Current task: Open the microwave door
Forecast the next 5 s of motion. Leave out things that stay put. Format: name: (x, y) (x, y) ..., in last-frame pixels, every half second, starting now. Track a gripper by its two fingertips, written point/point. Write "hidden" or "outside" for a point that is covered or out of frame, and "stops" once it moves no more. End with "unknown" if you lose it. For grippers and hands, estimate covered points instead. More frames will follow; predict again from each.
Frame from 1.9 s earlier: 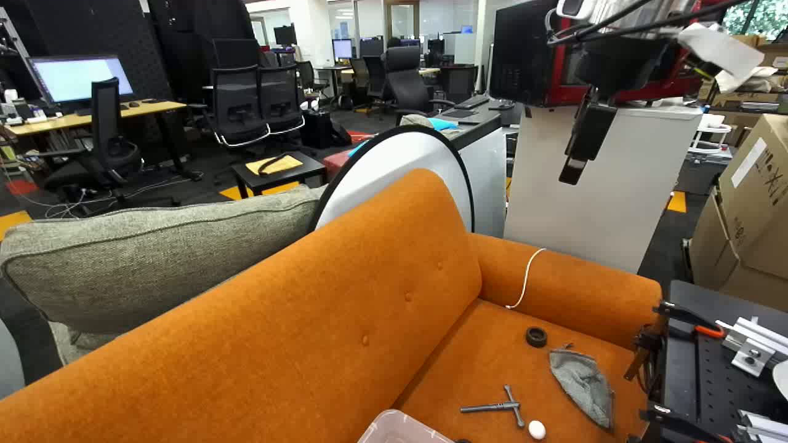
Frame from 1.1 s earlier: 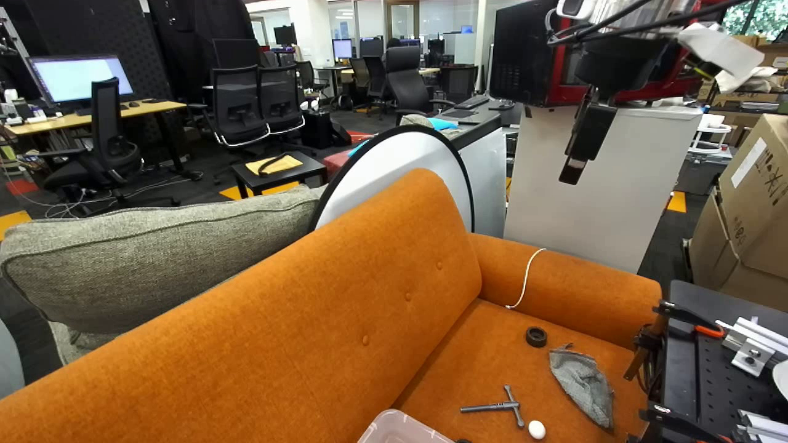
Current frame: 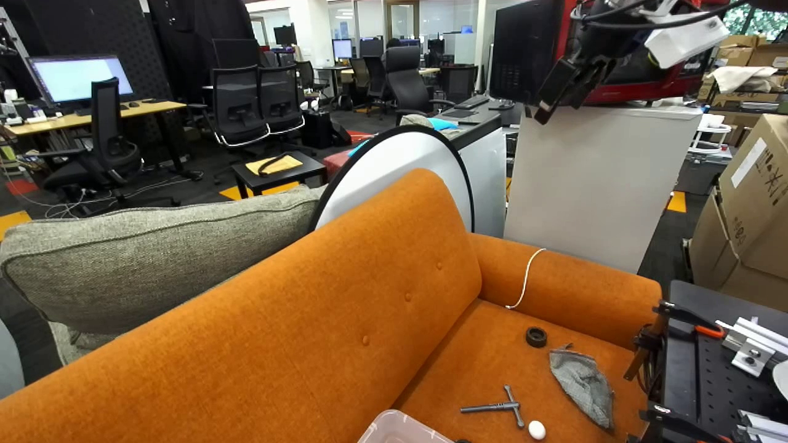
black robot gripper: (539, 122)/(544, 118) (540, 121)/(545, 117) (551, 108)/(556, 103) (578, 76)/(583, 70) (595, 57)/(600, 49) (598, 55)/(603, 48) (626, 36)/(635, 32) (648, 24)/(662, 22) (660, 23)/(678, 21) (671, 24)/(694, 23) (669, 26)/(696, 26)

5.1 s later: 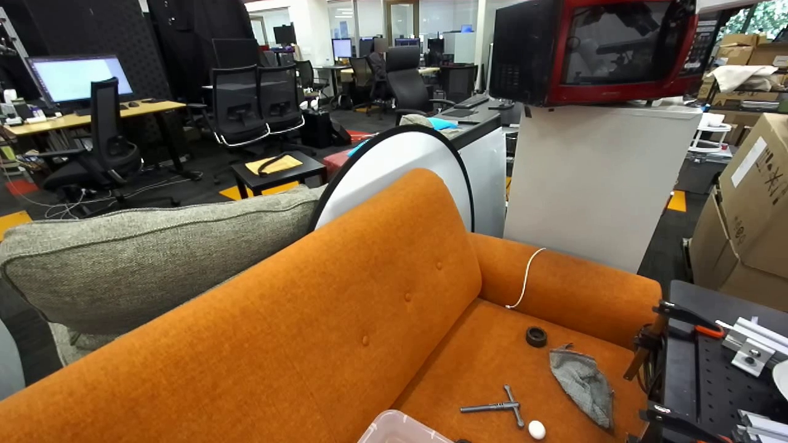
black robot gripper: (669, 27)/(697, 27) (671, 28)/(697, 28) (672, 29)/(694, 29) (676, 30)/(687, 30) (677, 31)/(686, 31) (677, 31)/(686, 31) (677, 31)/(686, 31) (677, 31)/(685, 31) (674, 34)/(683, 34) stops

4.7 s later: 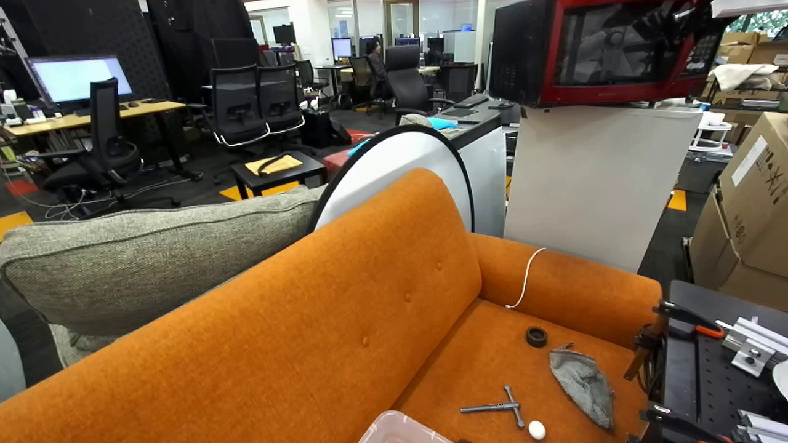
black robot gripper: (670, 37)/(678, 37) (675, 37)/(684, 37) (681, 37)/(689, 37) (691, 35)/(699, 35) (696, 35)/(704, 35) (698, 37)/(707, 37) (693, 41)/(701, 41) (682, 49)/(690, 49) (677, 51)/(693, 52) (683, 39)/(720, 41) (692, 36)/(733, 34)

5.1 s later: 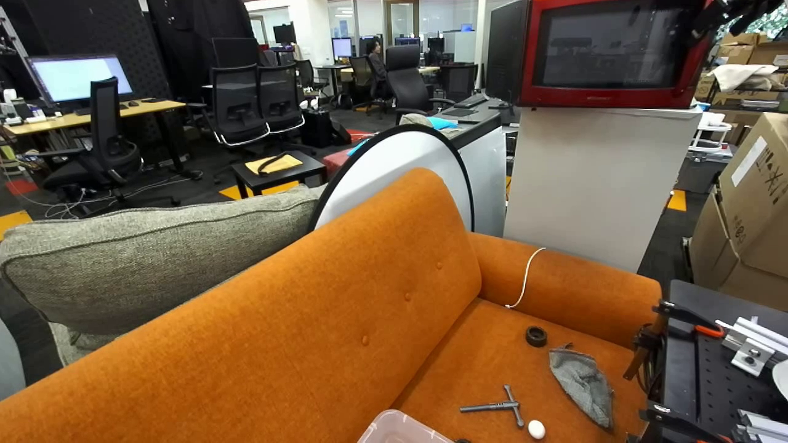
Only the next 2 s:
black robot gripper: (692, 36)/(734, 33) (700, 33)/(738, 23) (708, 36)/(742, 28) (710, 40)/(745, 33) (719, 59)/(758, 55)

